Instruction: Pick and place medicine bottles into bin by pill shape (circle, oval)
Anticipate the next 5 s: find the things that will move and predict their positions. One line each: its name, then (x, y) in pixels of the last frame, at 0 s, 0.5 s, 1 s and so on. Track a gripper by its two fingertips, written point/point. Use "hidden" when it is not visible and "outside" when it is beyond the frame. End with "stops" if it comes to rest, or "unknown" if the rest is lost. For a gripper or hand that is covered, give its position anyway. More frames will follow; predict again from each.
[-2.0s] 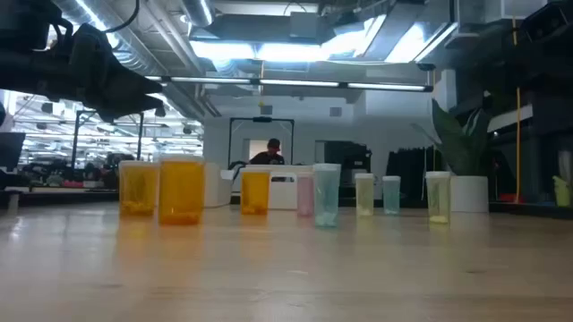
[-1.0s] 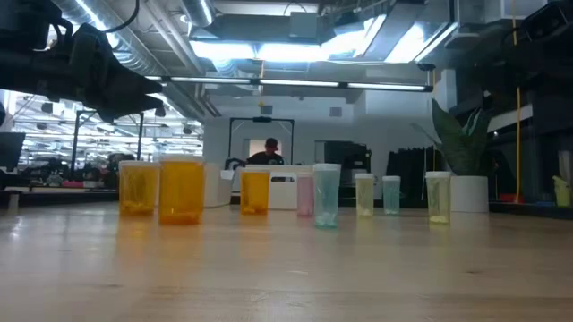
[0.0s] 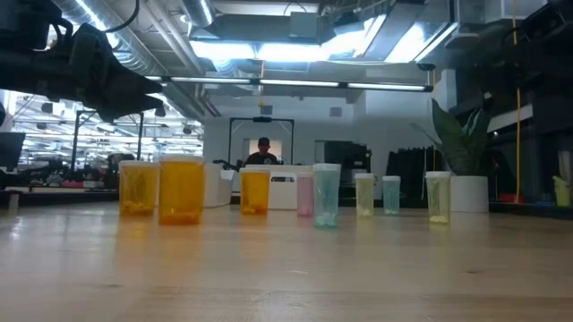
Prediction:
pale yellow pill bottle: (438, 198) (438, 198) (438, 198) (438, 198) (436, 198) (431, 198) (392, 161) (344, 142) (305, 152) (274, 160) hidden
robot's left gripper: (162, 105)/(162, 91) (162, 104)/(162, 91) (162, 105)/(162, 91) (162, 104)/(162, 92) (162, 104)/(162, 92) (162, 104)/(162, 92) (162, 104)/(162, 92) (163, 97)/(163, 84) (165, 79)/(164, 61) (175, 86)/(176, 69) (184, 84)/(187, 68)
robot's right gripper: (507, 53)/(473, 74) (492, 31)/(465, 62) (462, 17)/(441, 44) (482, 113)/(464, 128) (467, 186)/(448, 188) (433, 192)/(419, 191) (405, 173)/(402, 173) (324, 57)/(326, 60) (284, 104)/(287, 105) (266, 158)/(271, 159) (265, 166)/(270, 167)

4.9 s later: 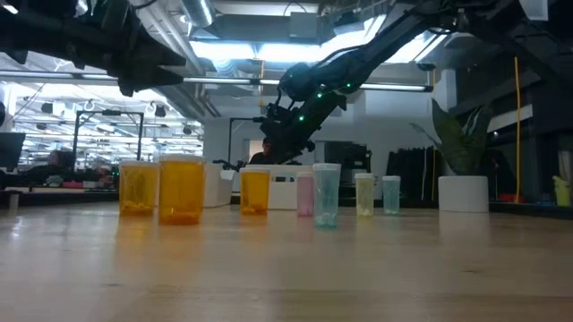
small blue pill bottle: (391, 195) (391, 195) (391, 195) (391, 195) (391, 195) (391, 195) (391, 195) (391, 195) (388, 195) (369, 203) (362, 206)
robot's left gripper: (184, 82)/(186, 65) (184, 85)/(187, 69) (184, 85)/(187, 69) (184, 85)/(187, 69) (181, 94)/(185, 80) stops
robot's right gripper: (265, 165)/(270, 165) (263, 167)/(268, 168) (263, 168)/(270, 169) (265, 155)/(273, 156) (324, 132)/(327, 135) (390, 128)/(391, 129) (420, 185)/(424, 187) (405, 185)/(408, 184) (388, 188)/(391, 185) (383, 185)/(387, 183) (367, 170)/(373, 168)

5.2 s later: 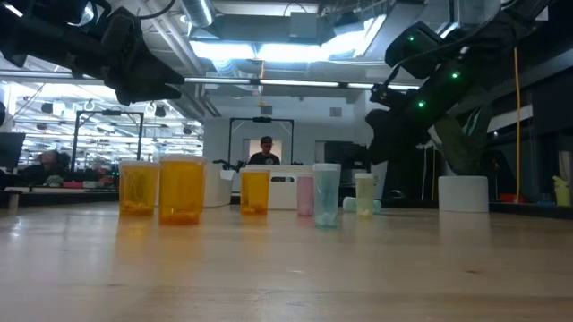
small blue pill bottle: (362, 206) (362, 206) (362, 206) (362, 206) (365, 205) (333, 154) (299, 120) (302, 132) (296, 136) (282, 146) (284, 158)
robot's right gripper: (361, 165)/(371, 164) (347, 167)/(357, 169) (347, 198)/(355, 198) (349, 210)/(356, 208) (353, 207)/(356, 207) (319, 154)/(323, 154) (282, 107)/(285, 109) (290, 123)/(294, 126) (290, 134)/(294, 137) (267, 146)/(272, 147) (281, 162)/(285, 163)

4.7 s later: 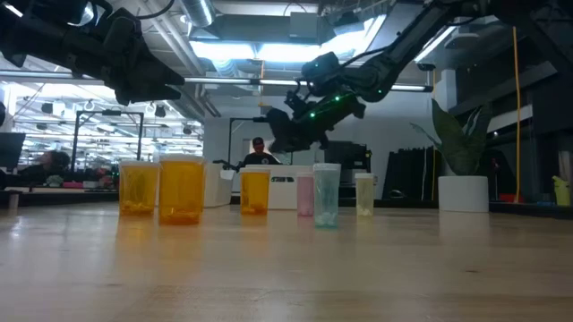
small blue pill bottle: (277, 150) (288, 164) hidden hidden hidden hidden hidden hidden hidden hidden hidden
robot's right gripper: (272, 151)/(277, 152) (280, 162)/(285, 163) (278, 166)/(283, 167) (273, 165)/(278, 167) (272, 165)/(280, 167) (269, 148)/(277, 152) (312, 94)/(316, 98) (403, 149)/(401, 152) (392, 188)/(392, 187) (372, 191)/(372, 188) (358, 186)/(360, 184)

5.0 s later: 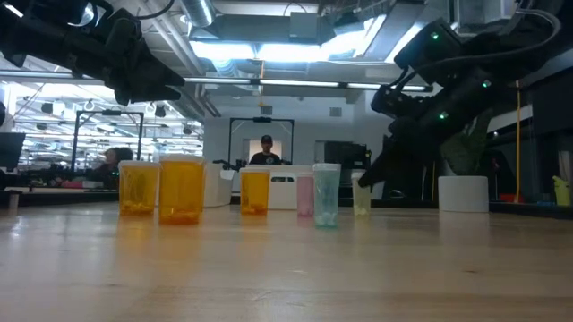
pale yellow pill bottle: (361, 194) (356, 187) (314, 108) (289, 144) hidden hidden hidden hidden hidden hidden hidden
robot's right gripper: (358, 186)/(360, 184) (355, 182)/(358, 182) (305, 89)/(311, 89) (286, 133)/(292, 134) (275, 159)/(281, 159) (274, 165)/(280, 166) (273, 165)/(282, 167) (292, 126)/(299, 130) (342, 162)/(339, 164) (322, 183)/(321, 182) (307, 186)/(307, 186)

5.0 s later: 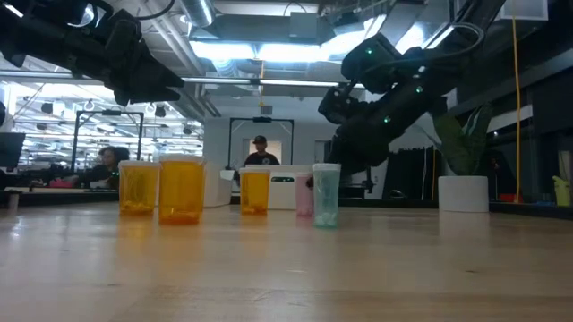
pink pill bottle: (304, 194) (303, 194) (303, 194) (300, 185) (290, 159) (280, 165) (271, 171) hidden hidden hidden hidden
robot's right gripper: (307, 186)/(307, 186) (299, 177)/(299, 177) (298, 179)/(299, 179) (294, 182)/(295, 181) (278, 128)/(282, 126) (271, 132)/(275, 132) (263, 163)/(268, 162) (269, 173)/(274, 172) (270, 176)/(277, 175) (280, 145)/(286, 146) (359, 155)/(355, 160)

